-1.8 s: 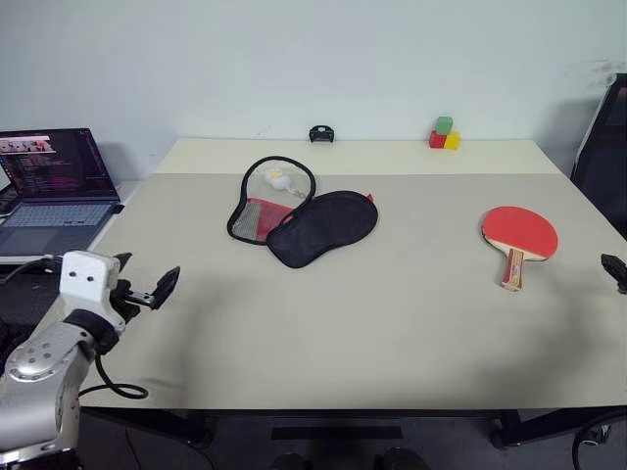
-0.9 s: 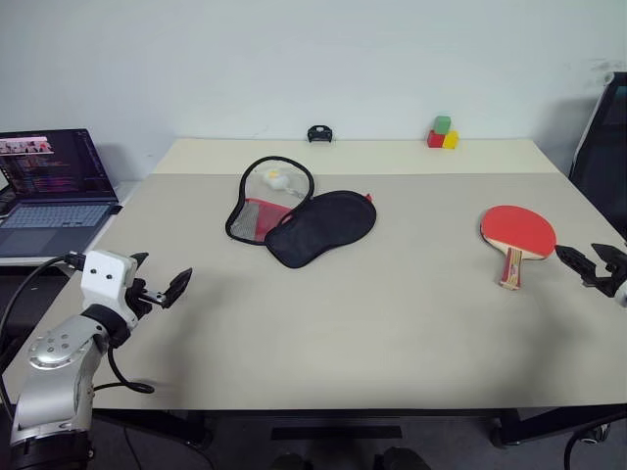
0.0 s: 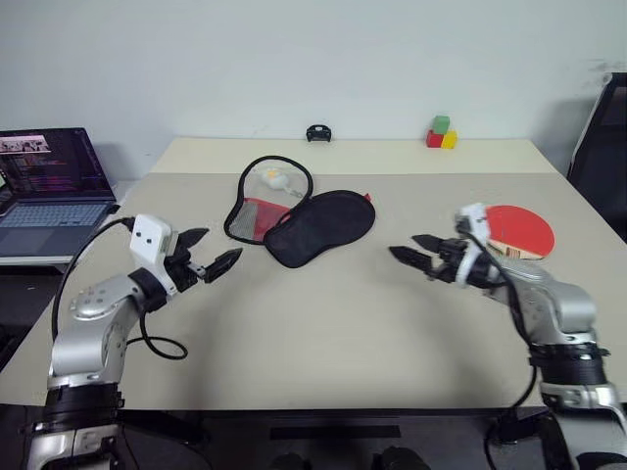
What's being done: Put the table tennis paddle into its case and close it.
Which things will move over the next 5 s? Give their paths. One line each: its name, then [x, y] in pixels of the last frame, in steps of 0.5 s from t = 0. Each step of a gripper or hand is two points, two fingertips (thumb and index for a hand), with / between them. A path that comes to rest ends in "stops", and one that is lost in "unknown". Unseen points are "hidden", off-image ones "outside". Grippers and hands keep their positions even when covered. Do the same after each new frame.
red table tennis paddle: [518, 240] [523, 241] [523, 241] [530, 243] [536, 244] [532, 241] [525, 239] [521, 238] stops
black and red paddle case: [299, 214] [303, 212] [303, 212] [309, 212] [320, 210] [341, 223] [350, 232] stops
white duck zipper charm: [277, 180] [282, 178] [282, 178] [289, 177] [293, 175] [306, 184] [312, 191] stops
left gripper: [209, 229]/[243, 249] [240, 240]/[269, 255] [267, 243]/[290, 255] [288, 245]/[302, 251] [306, 244]/[313, 248] [346, 260]/[352, 265] [356, 282]/[367, 292] [336, 302]/[354, 319] [301, 260]/[321, 284] [260, 214]/[281, 240] [264, 218]/[285, 244]
right gripper: [388, 248]/[411, 237] [376, 247]/[399, 230] [387, 247]/[405, 220] [392, 246]/[409, 215] [398, 243]/[415, 213] [407, 242]/[425, 213] [410, 245]/[429, 216] [410, 249]/[429, 220] [398, 251]/[422, 232] [390, 255]/[416, 245] [394, 261]/[413, 253]

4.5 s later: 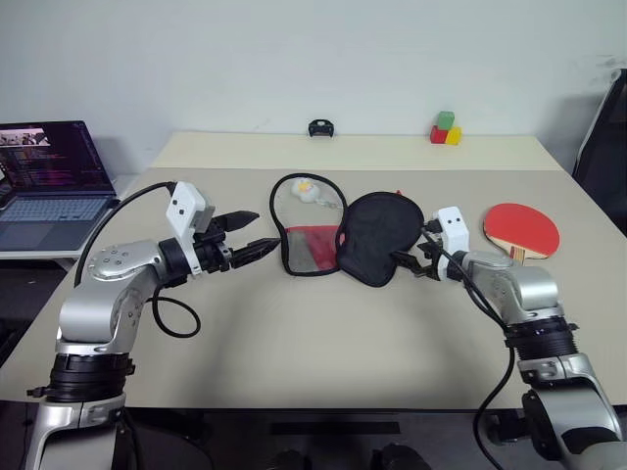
red table tennis paddle: [520, 238] [520, 238] [520, 238] [520, 238] [519, 236] [518, 236] [518, 236] [516, 235] [514, 235] [514, 234] [502, 219]
black and red paddle case: [346, 231] [349, 233] [353, 235] [362, 239] [375, 238] stops
white duck zipper charm: [307, 191] [309, 193] [312, 195] [318, 199] [325, 202] stops
left gripper: [260, 214]/[281, 240] [264, 218]/[285, 244] [269, 221]/[288, 248] [277, 225]/[296, 254] [289, 224]/[306, 252] [291, 223]/[308, 252] [294, 224]/[312, 252] [308, 217]/[324, 245] [319, 212]/[333, 242] [318, 212]/[332, 242] [311, 211]/[325, 241]
right gripper: [390, 255]/[416, 245] [394, 261]/[413, 253] [398, 268]/[409, 261] [409, 275]/[414, 269] [425, 264]/[430, 259] [423, 258]/[444, 248] [453, 246]/[485, 225] [476, 251]/[509, 235] [489, 257]/[518, 248] [497, 256]/[517, 251] [495, 247]/[508, 243]

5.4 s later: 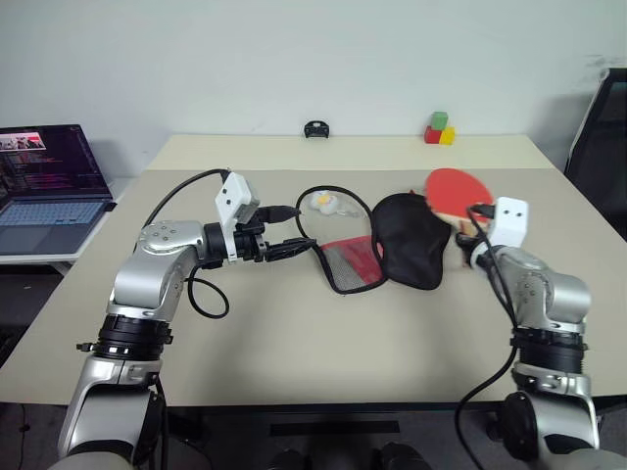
red table tennis paddle: [460, 205] [430, 214] [412, 220] [407, 223] [404, 227] [407, 228] [409, 228] [412, 229] stops
black and red paddle case: [373, 240] [373, 240] [373, 240] [373, 240] [373, 240] [375, 240] [377, 241] [381, 240] [404, 232] [421, 235] [418, 238]
white duck zipper charm: [323, 203] [323, 203] [323, 203] [323, 203] [323, 203] [326, 203] [326, 203] [330, 202] hidden [337, 202] hidden
left gripper: [301, 211]/[317, 241] [297, 213]/[314, 242] [295, 214]/[312, 243] [296, 215]/[312, 244] [295, 216]/[312, 245] [278, 216]/[299, 239] [269, 226]/[293, 240] [290, 236]/[313, 247] [346, 215]/[369, 229] [388, 208]/[413, 225] [371, 207]/[392, 227]
right gripper: [459, 239]/[473, 235] [427, 247]/[441, 243] [408, 251]/[422, 247] [403, 253]/[418, 249] [383, 241]/[417, 234] [395, 236]/[424, 218] [405, 242]/[426, 216] [410, 247]/[429, 218] [416, 245]/[437, 217] [422, 246]/[445, 218] [427, 240]/[454, 222]

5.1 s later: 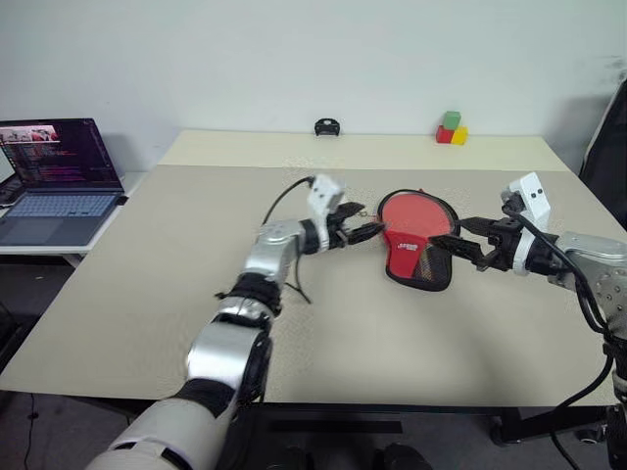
red table tennis paddle: [414, 229] [414, 229] [412, 229] [407, 227] [403, 228] [373, 247] [345, 272] [336, 292] [341, 296] [344, 300] [345, 302]
black and red paddle case: [417, 238] [417, 238] [415, 238] [410, 236] [407, 233] [377, 252] [350, 280] [340, 304] [345, 311] [348, 316] [349, 319]
white duck zipper charm: hidden hidden [331, 201] [327, 202] [323, 202] [322, 206] [316, 218] [307, 235] [310, 238] stops
left gripper: [365, 206]/[386, 226] [329, 199]/[351, 219] [305, 195]/[328, 214] [302, 194]/[326, 214] [296, 203]/[319, 223] [293, 241]/[312, 265] [294, 271]/[309, 299] [298, 278]/[313, 307] [300, 279]/[313, 309] stops
right gripper: [428, 239]/[456, 222] [430, 239]/[458, 231] [430, 239]/[457, 237] [419, 245]/[442, 243] [415, 249]/[425, 245] [385, 271]/[392, 266] [358, 299]/[364, 292] [351, 320]/[357, 314] [358, 326]/[363, 321] [360, 331]/[366, 325] [373, 335]/[387, 327]

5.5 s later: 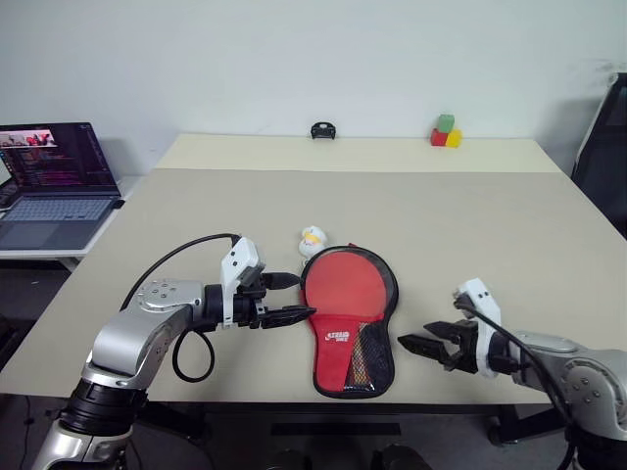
red table tennis paddle: [346, 302] [342, 302] [344, 302] [342, 302] [342, 302] [342, 302] [342, 302] [344, 303] [346, 303] [357, 304] [363, 305]
black and red paddle case: [350, 319] [346, 319] [347, 319] [346, 320] [346, 320] [346, 320] [346, 320] [348, 320] [350, 319] [359, 320] [363, 321]
white duck zipper charm: [312, 242] [309, 242] [311, 242] [311, 242] [311, 242] [312, 243] [316, 241] [334, 233] [351, 225] hidden hidden
left gripper: [303, 280]/[317, 309] [280, 243]/[301, 264] [253, 241]/[277, 258] [271, 223]/[300, 238] [285, 229]/[307, 241] [299, 235]/[315, 244] [311, 238]/[322, 244] [330, 230]/[339, 236] [348, 221]/[356, 228] [370, 222]/[377, 229] [388, 231]/[395, 237]
right gripper: [397, 339]/[423, 326] [360, 295]/[383, 268] [328, 299]/[347, 270] [327, 301]/[348, 275] [327, 301]/[349, 276] [326, 302]/[349, 277] [328, 303]/[352, 278] [327, 308]/[351, 284] [326, 313]/[351, 290] [319, 323]/[347, 300] [314, 330]/[343, 308]

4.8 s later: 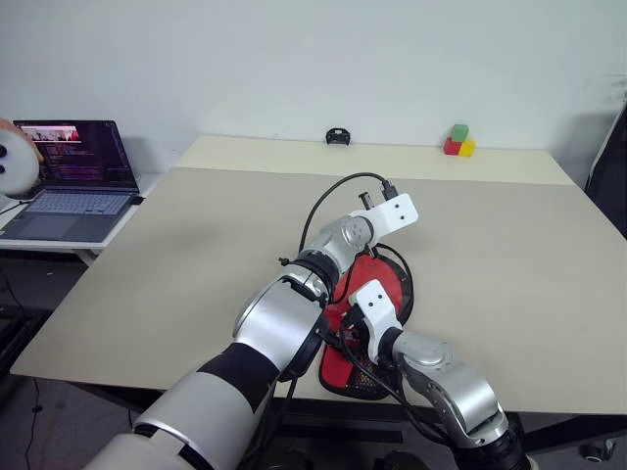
red table tennis paddle: [364, 305] [361, 306] [353, 304] [354, 304] [360, 304] [360, 304] [360, 304] [360, 304] [353, 305] stops
white duck zipper charm: hidden hidden [366, 231] [365, 234] [368, 235] [368, 235] [368, 235] [368, 235] [360, 236] [356, 237] [353, 239]
white handheld controller: [12, 162] [10, 204] hidden hidden hidden hidden hidden hidden hidden hidden hidden
left gripper: [385, 225]/[392, 232] [388, 231]/[397, 239] [373, 209]/[395, 222] [335, 216]/[355, 235] [341, 242]/[360, 268] [352, 261]/[369, 291] [361, 277]/[378, 312] [362, 283]/[379, 318] [355, 285]/[373, 320] stops
right gripper: [315, 330]/[344, 308] [313, 331]/[342, 309] [308, 334]/[337, 311] [334, 337]/[357, 311] [358, 320]/[379, 292] [377, 305]/[398, 277] [389, 281]/[409, 257] [367, 224]/[394, 214] [347, 235]/[371, 226] [343, 242]/[360, 233] [344, 244]/[354, 237]
human hand on the left: [2, 135]/[43, 160] [1, 178]/[50, 193] outside outside outside outside outside outside outside outside outside

